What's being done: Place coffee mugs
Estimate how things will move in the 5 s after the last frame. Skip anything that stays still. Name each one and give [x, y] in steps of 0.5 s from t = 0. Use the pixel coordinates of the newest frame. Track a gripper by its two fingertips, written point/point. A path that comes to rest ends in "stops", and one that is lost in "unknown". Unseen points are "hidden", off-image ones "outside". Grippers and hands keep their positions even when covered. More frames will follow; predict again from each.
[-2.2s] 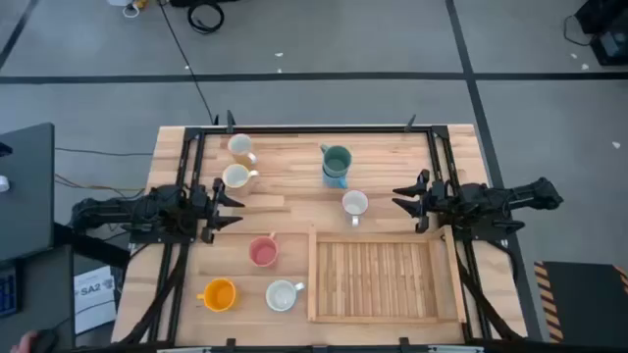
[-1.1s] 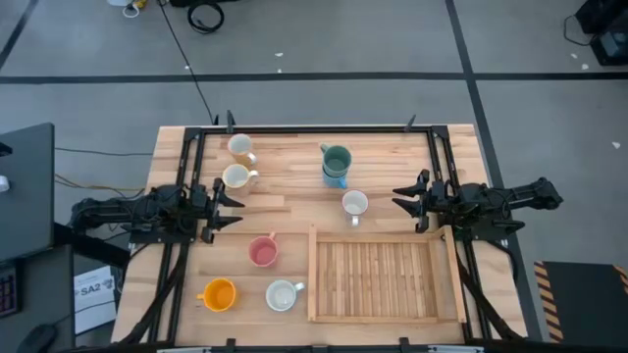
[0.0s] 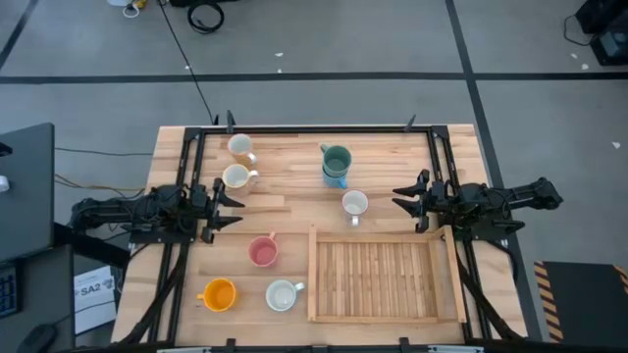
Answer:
robot's left gripper: [245, 207]/[243, 219] [244, 205]/[242, 217] [245, 203]/[243, 216] [244, 189]/[244, 209] [244, 188]/[245, 208] [240, 181]/[240, 199] [247, 168]/[252, 184] [243, 140]/[257, 152] [246, 131]/[261, 138] [223, 131]/[240, 134] [217, 138]/[234, 141]

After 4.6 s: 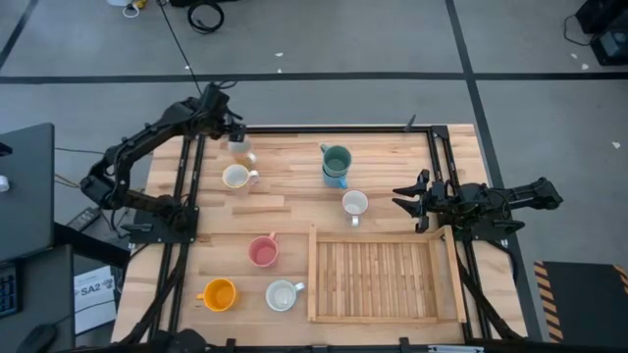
yellow patterned mug with white handle: [241, 149] [241, 149] [241, 149] [242, 150] [243, 150] [244, 150] [251, 148] [267, 151] [292, 173] [316, 219] [333, 257]
robot's left gripper: [218, 132]/[236, 135] [220, 141]/[236, 145] [226, 151]/[240, 154] [232, 149]/[238, 150] [235, 149]/[236, 150] [236, 149]/[237, 149] [246, 146]/[248, 147] [263, 143]/[264, 144] [287, 159]/[288, 160] [313, 208]/[314, 209] [333, 247]/[333, 249]

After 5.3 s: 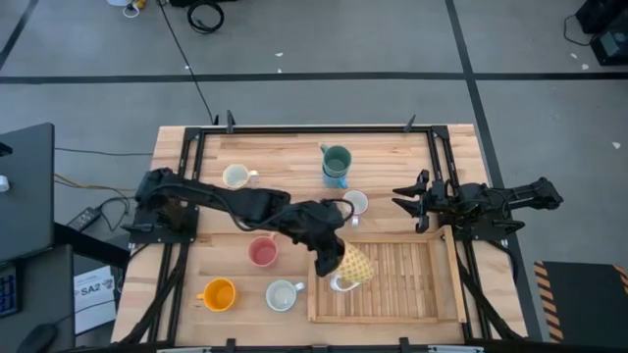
yellow patterned mug with white handle: [350, 266] [365, 257] [354, 255] [346, 253] [341, 250] [334, 247] stops
robot's left gripper: [348, 249]/[349, 251] [366, 237]/[367, 239] [352, 239]/[352, 241] [342, 234]/[343, 236] [339, 235]/[339, 237] [329, 233]/[330, 235] [328, 233]/[329, 236] [328, 236]/[329, 238] [328, 232]/[330, 242] [331, 232]/[334, 243] [334, 229]/[337, 240]

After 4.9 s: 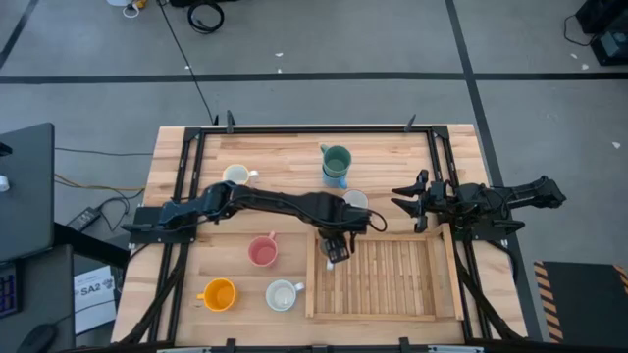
robot's left gripper: [333, 231]/[336, 241] [336, 225]/[340, 236] [328, 216]/[330, 229] [297, 209]/[298, 222] [277, 209]/[279, 221] stops
robot's right gripper: [390, 198]/[391, 191] [392, 195]/[393, 188] [394, 191]/[395, 184] [394, 181]/[394, 174] [371, 154]/[375, 148] [342, 136]/[346, 130] [331, 137]/[335, 132] [332, 146]/[334, 140] [336, 152]/[338, 146] stops

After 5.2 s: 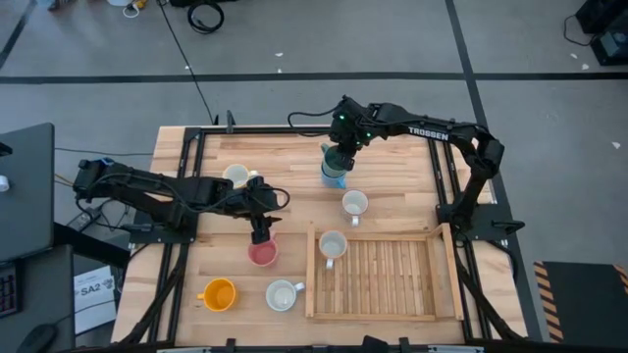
green mug: [336, 161] [333, 152] [337, 155] [348, 189] [361, 236] [373, 264] [376, 264] [367, 261] [362, 253] [360, 248] [359, 246]
robot's right gripper: [337, 152]/[337, 151] [334, 141]/[334, 140] [339, 138]/[339, 137] [349, 180]/[350, 179] [366, 228]/[366, 227] [385, 256]/[385, 255] [386, 257]/[387, 256] [372, 249]/[372, 248] [366, 243]/[367, 242] [365, 239]/[365, 238] [363, 235]/[363, 234]

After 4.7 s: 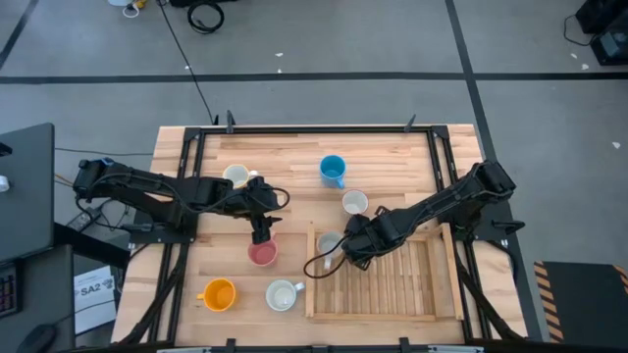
robot's right gripper: [365, 238]/[365, 237] [363, 235]/[363, 234] [362, 236]/[363, 233] [361, 238]/[365, 232] [361, 239]/[365, 232] [364, 227]/[369, 221] [370, 190]/[375, 184] [362, 183]/[367, 177] [356, 190]/[359, 183] [352, 195]/[355, 188] [349, 196]/[352, 189]

